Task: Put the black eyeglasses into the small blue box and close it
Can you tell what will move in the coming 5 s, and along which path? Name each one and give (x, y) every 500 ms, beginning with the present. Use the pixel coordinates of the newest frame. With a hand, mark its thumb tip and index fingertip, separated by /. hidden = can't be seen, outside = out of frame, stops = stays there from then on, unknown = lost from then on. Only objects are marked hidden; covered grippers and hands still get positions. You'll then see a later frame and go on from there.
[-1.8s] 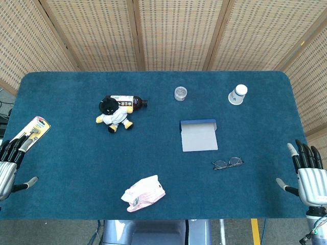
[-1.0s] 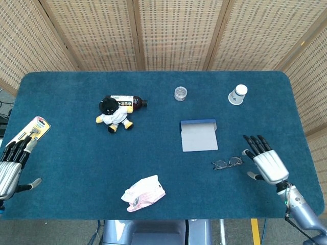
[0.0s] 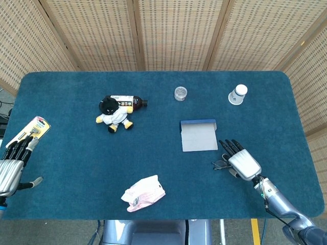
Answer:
black eyeglasses: (228, 163) (228, 163) (226, 161) (222, 155) (210, 133) (200, 131) stops
right robot hand: (229, 169)/(223, 156) (227, 168)/(222, 157) (224, 165)/(219, 155) (220, 158)/(216, 148) (211, 138)/(205, 126) (197, 134)/(191, 126) (191, 135)/(184, 128) (191, 134)/(184, 126) (192, 136)/(180, 117) (203, 150)/(192, 131) (202, 155)/(195, 137)

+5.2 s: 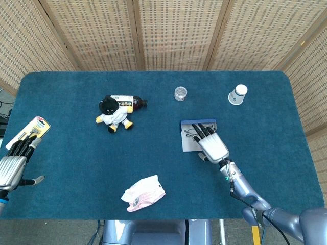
black eyeglasses: (200, 131) (200, 131) (200, 131) (200, 131) (200, 128) (200, 127) (200, 128) (201, 133) (203, 143) (205, 150) (203, 150)
small blue box: (199, 135) (199, 135) (199, 135) (199, 135) (198, 131) (198, 129) (199, 130) (200, 133) (203, 145) (205, 153) (204, 150)
right robot hand: (199, 154)/(194, 137) (199, 153)/(193, 138) (200, 152)/(193, 139) (199, 151)/(192, 138) (199, 146)/(194, 136) (198, 143)/(193, 133) (199, 142)/(194, 131) (202, 145)/(196, 135) (208, 156)/(201, 147) (210, 162)/(204, 152) (205, 157)/(199, 144)

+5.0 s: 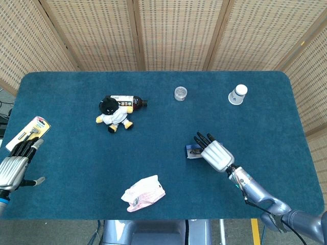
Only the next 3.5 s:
right robot hand: (205, 157)/(199, 144) (202, 152)/(197, 142) (205, 151)/(193, 132) (207, 155)/(189, 129) (207, 160)/(190, 136) (205, 159)/(192, 138) (207, 160)/(194, 137) (209, 162)/(194, 132)

